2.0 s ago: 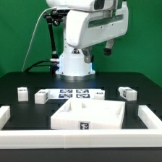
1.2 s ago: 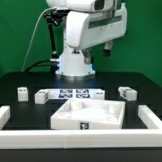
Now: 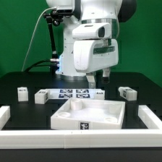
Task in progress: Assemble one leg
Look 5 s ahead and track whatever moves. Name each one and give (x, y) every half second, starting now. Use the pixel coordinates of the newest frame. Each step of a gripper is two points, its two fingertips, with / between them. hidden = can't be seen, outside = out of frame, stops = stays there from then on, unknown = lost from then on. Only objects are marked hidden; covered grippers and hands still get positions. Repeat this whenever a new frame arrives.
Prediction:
white square tabletop: (89, 115) (89, 115) (89, 115) (89, 115) (89, 115) (86, 114) (87, 114) (99, 116) (111, 117) (116, 118) (116, 118)
gripper: (94, 88)/(104, 84) (98, 101)/(104, 95) (97, 102)/(104, 96) (98, 111)/(104, 103) (98, 110)/(101, 105) (99, 108)/(100, 107) (99, 108)/(99, 107) (98, 108)/(98, 107) (104, 110)/(104, 109) (111, 111)/(111, 110) (112, 114)/(109, 108)

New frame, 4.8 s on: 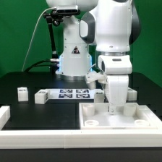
gripper: (111, 111)/(110, 110) (113, 115)/(109, 107) (112, 108)/(108, 100) (110, 95)/(110, 89) (104, 95)/(116, 90) (120, 90)/(137, 87) (123, 89)/(140, 86) (121, 93)/(138, 90) (120, 95)/(136, 91) (123, 97)/(134, 94) (125, 96)/(132, 95)

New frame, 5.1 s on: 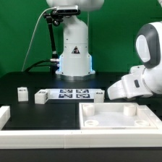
white table leg with tags: (128, 93) (128, 87) (128, 82) (128, 76) (128, 84) (138, 82) (143, 82) (144, 87) (145, 94) (146, 102) (146, 107)
gripper: (125, 96)/(132, 95) (125, 79)/(133, 78) (126, 77)/(134, 75) (125, 78)/(133, 76) (125, 81)/(134, 80) (135, 79)/(144, 77) (136, 78)/(146, 77) (141, 87)/(152, 86) (140, 90)/(151, 89) (140, 98)/(151, 97) (141, 104)/(152, 102)

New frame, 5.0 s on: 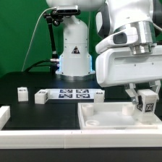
gripper: (141, 104)/(152, 102) (136, 104)/(152, 101) (132, 104)/(156, 101) (134, 103)/(158, 99) (132, 104)/(157, 98) (133, 103)/(156, 96) (137, 102)/(150, 98) (135, 102)/(148, 100) (137, 102)/(151, 102) (139, 101)/(152, 104) (131, 102)/(161, 103)

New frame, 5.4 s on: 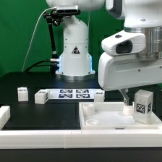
gripper: (132, 105)/(160, 101) (135, 107)/(155, 98) (138, 106)/(151, 100) (139, 105)/(148, 101) (137, 105)/(150, 103) (138, 104)/(151, 106) (141, 104)/(151, 107) (132, 102)/(158, 107) (131, 104)/outside (132, 106)/(158, 101) (138, 105)/(153, 102)

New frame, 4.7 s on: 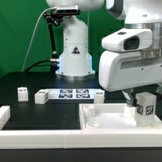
gripper: (133, 106)/(157, 101) (140, 105)/(151, 103) (137, 105)/(151, 104) (138, 103)/(150, 105) (142, 103)/(150, 107) (137, 101)/(156, 108) (133, 102)/outside (132, 104)/outside (132, 105)/(159, 102) (139, 104)/(152, 103) (138, 103)/(152, 104)

